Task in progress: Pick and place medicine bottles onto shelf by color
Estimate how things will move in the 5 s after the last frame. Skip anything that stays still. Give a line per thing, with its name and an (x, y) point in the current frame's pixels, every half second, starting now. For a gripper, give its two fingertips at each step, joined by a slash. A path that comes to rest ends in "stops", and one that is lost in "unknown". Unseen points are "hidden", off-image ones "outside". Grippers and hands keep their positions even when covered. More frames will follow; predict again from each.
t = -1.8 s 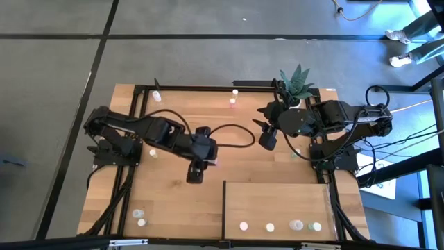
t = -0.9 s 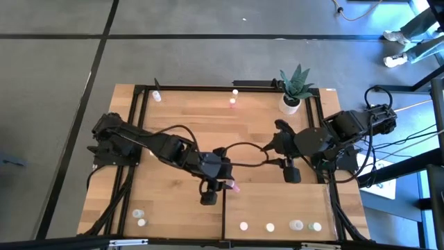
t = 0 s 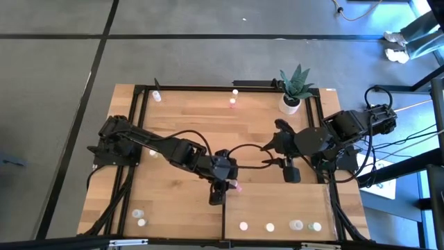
robot's left gripper: (235, 182)/(235, 188) (231, 180)/(231, 185) (230, 179)/(229, 185) (230, 180)/(229, 185) (230, 179)/(228, 185) (227, 177)/(227, 183) (230, 180)/(228, 186) (233, 185)/(230, 191) (232, 188)/(230, 194) stops
robot's right gripper: (263, 162)/(261, 151) (262, 162)/(261, 151) (266, 168)/(263, 157) (269, 175)/(264, 165) (273, 185)/(267, 174) stops

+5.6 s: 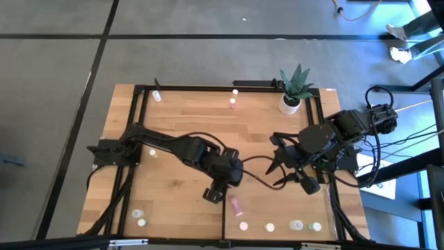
robot's left gripper: (233, 179)/(229, 188) (231, 179)/(226, 188) (234, 189)/(228, 198) (238, 195)/(232, 203) (239, 202)/(233, 210) (238, 205)/(231, 212) stops

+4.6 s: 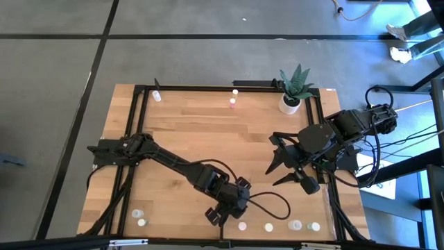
pink medicine bottle with white cap: hidden hidden hidden hidden (237, 197) (235, 197) (234, 184) (229, 162) (223, 156) (211, 149) (215, 140)
robot's left gripper: (240, 206)/(233, 213) (239, 207)/(234, 212) (239, 206)/(236, 210) (242, 203)/(239, 207) (240, 197)/(236, 202) (239, 196)/(235, 201) (237, 184)/(234, 188) (233, 161)/(230, 167) (227, 155)/(224, 161) (214, 149)/(212, 155) (218, 138)/(217, 144)
robot's right gripper: (273, 185)/(266, 174) (273, 185)/(266, 174) (273, 185)/(266, 174) (273, 185)/(266, 174) (273, 185)/(266, 174) (272, 185)/(266, 174) (271, 184)/(264, 173) (263, 174)/(258, 163) stops

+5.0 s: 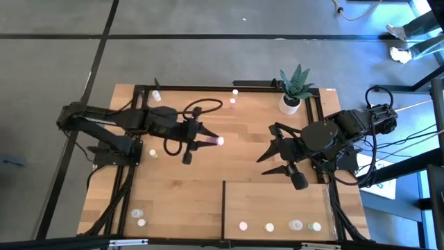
pink medicine bottle with white cap: (215, 140) (223, 131) (223, 133) (223, 134) (222, 138) stops
robot's left gripper: (218, 138)/(217, 144) (225, 130)/(225, 135) (225, 132)/(225, 137) (225, 133)/(225, 138) (225, 137)/(225, 142) stops
robot's right gripper: (262, 174)/(258, 162) (262, 174)/(258, 162) (262, 174)/(258, 162) (261, 173)/(257, 162) (242, 152)/(242, 141) (230, 147)/(230, 137) (230, 147)/(230, 137) (229, 145)/(230, 134) (229, 145)/(229, 132) (226, 146)/(226, 133) (225, 147)/(225, 135)

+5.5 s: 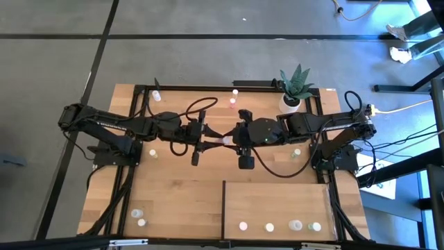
pink medicine bottle with white cap: (223, 140) (223, 140) (223, 140) (222, 139) (226, 138) (236, 141) (247, 154) (254, 165) (248, 187) (244, 199) hidden
robot's left gripper: (225, 139)/(224, 144) (225, 139)/(224, 144) (225, 138)/(224, 145) (224, 137)/(223, 146) (218, 130)/(218, 139) (209, 125)/(209, 134) (208, 133)/(207, 143) (207, 141)/(206, 150) (203, 155)/(201, 165) (204, 170)/(200, 179) (205, 172)/(202, 181)
robot's right gripper: (225, 145)/(225, 136) (225, 144)/(225, 137) (225, 143)/(225, 136) (225, 143)/(225, 136) (226, 143)/(226, 136) (238, 144)/(239, 137) (248, 158)/(248, 151) (254, 169)/(253, 162) (249, 191)/(247, 184) (246, 201)/(244, 193) (247, 206)/(244, 200)

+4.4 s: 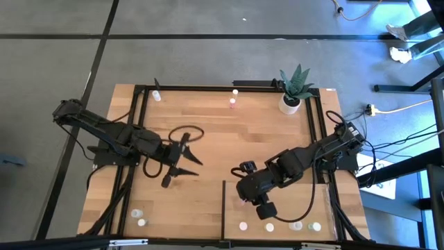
robot's left gripper: (203, 165)/(199, 174) (205, 172)/(202, 181) (206, 172)/(202, 181) (206, 172)/(202, 181) (206, 172)/(202, 181) (206, 172)/(202, 181) (206, 172)/(202, 181) (206, 169)/(203, 178) (211, 152)/(210, 160) (213, 136)/(213, 144) (214, 129)/(213, 137)
robot's right gripper: (246, 200)/(244, 193) (248, 206)/(244, 199) (246, 207)/(243, 200) (247, 208)/(242, 198) (248, 209)/(243, 198) (255, 208)/(250, 197) (257, 186)/(253, 175) (273, 156)/(275, 146) (289, 145)/(297, 139) (293, 146)/(301, 142) (292, 149)/(300, 145)

